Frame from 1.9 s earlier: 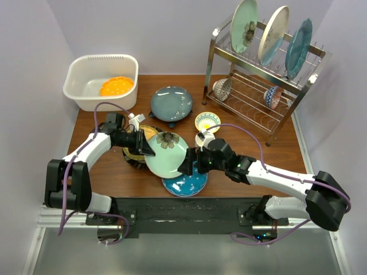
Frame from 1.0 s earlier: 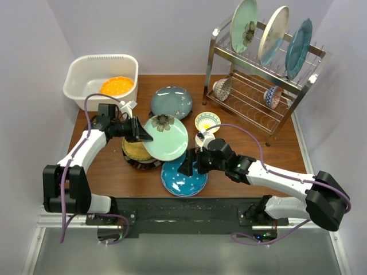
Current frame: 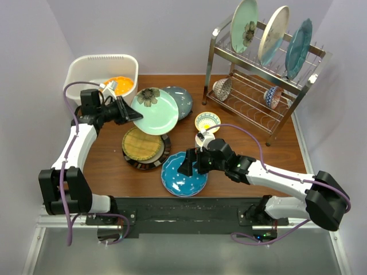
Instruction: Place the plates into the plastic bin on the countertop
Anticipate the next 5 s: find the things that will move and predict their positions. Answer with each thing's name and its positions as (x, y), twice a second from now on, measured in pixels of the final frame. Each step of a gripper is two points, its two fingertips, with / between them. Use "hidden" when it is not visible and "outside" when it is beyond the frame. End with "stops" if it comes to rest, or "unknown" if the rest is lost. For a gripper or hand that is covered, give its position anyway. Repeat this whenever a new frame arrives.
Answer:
mint green flower plate: (154, 111) (147, 103) (139, 96) (131, 85) (124, 72) (116, 67) (110, 71) (109, 75) (109, 78) (111, 80) (112, 81)
robot's left gripper: (141, 116)/(142, 116) (135, 109)/(136, 108) (127, 103)/(129, 102) (119, 91)/(120, 90) (116, 81)/(117, 79) (109, 75)/(110, 74) (102, 80)/(103, 78) (102, 85)/(103, 84) (103, 87)/(104, 86) (106, 87)/(107, 86) (106, 88)/(107, 87)

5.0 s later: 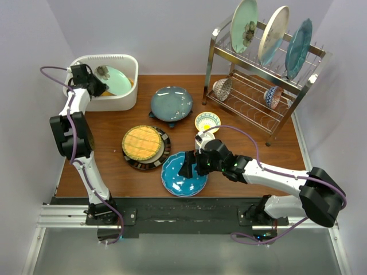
mint green flower plate: (112, 81) (113, 86) (114, 87) stops
robot's left gripper: (106, 88)/(107, 87) (101, 90)/(104, 86) (99, 90)/(104, 84) (93, 89)/(100, 82) (93, 87)/(100, 79) (93, 70)/(100, 63) (109, 71)/(117, 67) (138, 121)/(146, 119) (160, 160)/(168, 160) (161, 156)/(170, 156) (161, 157)/(169, 157)
robot's right gripper: (179, 173)/(194, 169) (179, 173)/(194, 169) (179, 173)/(194, 169) (179, 173)/(194, 169) (179, 173)/(194, 169) (179, 173)/(194, 169) (179, 173)/(194, 169) (184, 174)/(200, 169) (193, 168)/(211, 163) (200, 169)/(207, 167) (201, 171)/(207, 170)

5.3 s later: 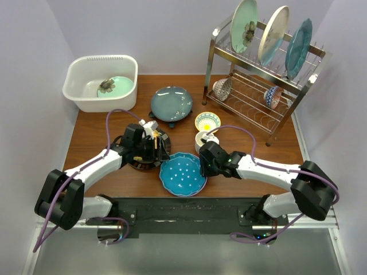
lavender plate: (185, 175) (184, 175) (183, 176) (184, 177) (186, 178) (189, 179) stops
robot's left gripper: (161, 158)/(170, 158) (160, 160)/(169, 160) (158, 166)/(166, 166) (158, 170)/(162, 170) (161, 178)/(166, 177) (168, 179)/(171, 177) (169, 177)/(171, 176) (168, 176)/(170, 175) stops
robot's right gripper: (201, 172)/(205, 172) (198, 174)/(202, 173) (196, 174)/(201, 173) (195, 174)/(200, 173) (196, 174)/(201, 173) (196, 173)/(200, 172) (195, 173)/(200, 172) (190, 174)/(200, 172) (187, 175)/(202, 172) stops

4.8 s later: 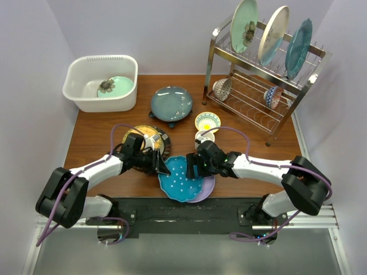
blue polka-dot plate: (181, 179) (180, 175) (179, 171) (175, 163) (170, 152) (165, 139) (160, 126) (153, 111) (144, 96) (133, 85) (121, 74)
robot's left gripper: (168, 174)/(170, 173) (167, 170)/(170, 169) (166, 166)/(169, 165) (162, 158)/(165, 157) (156, 148)/(159, 148) (153, 142)/(156, 142) (149, 127)/(152, 127) (139, 108)/(142, 107) (129, 96)/(132, 94) (119, 86)/(122, 84) (107, 82)/(109, 79)

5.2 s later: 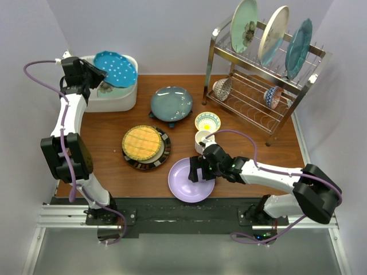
blue polka-dot plate: (116, 69) (111, 70) (109, 74) (109, 79) (108, 83) (106, 84) (107, 86) (108, 88) stops
robot's left gripper: (103, 75)/(106, 72) (100, 77)/(102, 73) (98, 82)/(100, 79) (98, 84)/(100, 81) (96, 89)/(99, 86) (92, 84)/(96, 79) (93, 92)/(98, 85) (91, 95)/(98, 88) (85, 95)/(94, 88) (82, 75)/(93, 65) (112, 67)/(124, 62)

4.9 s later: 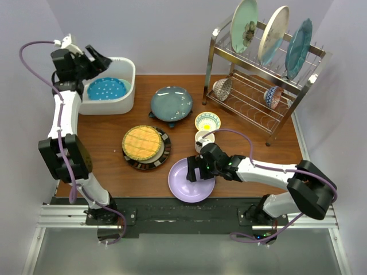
robot's left gripper: (100, 67)/(111, 60) (129, 81)/(142, 79) (148, 115)/(160, 115) (155, 145)/(167, 145) (160, 158)/(171, 158) (164, 166)/(174, 167) (167, 175)/(177, 176) (170, 178)/(179, 178) (174, 180)/(177, 179) (175, 180)/(175, 180) (171, 175)/(171, 175)
robot's right gripper: (187, 178)/(204, 173) (188, 175)/(204, 171) (196, 173)/(214, 169) (200, 175)/(219, 171) (201, 177)/(220, 173) (200, 179)/(218, 175) (198, 178)/(216, 175) (196, 179)/(214, 175) stops

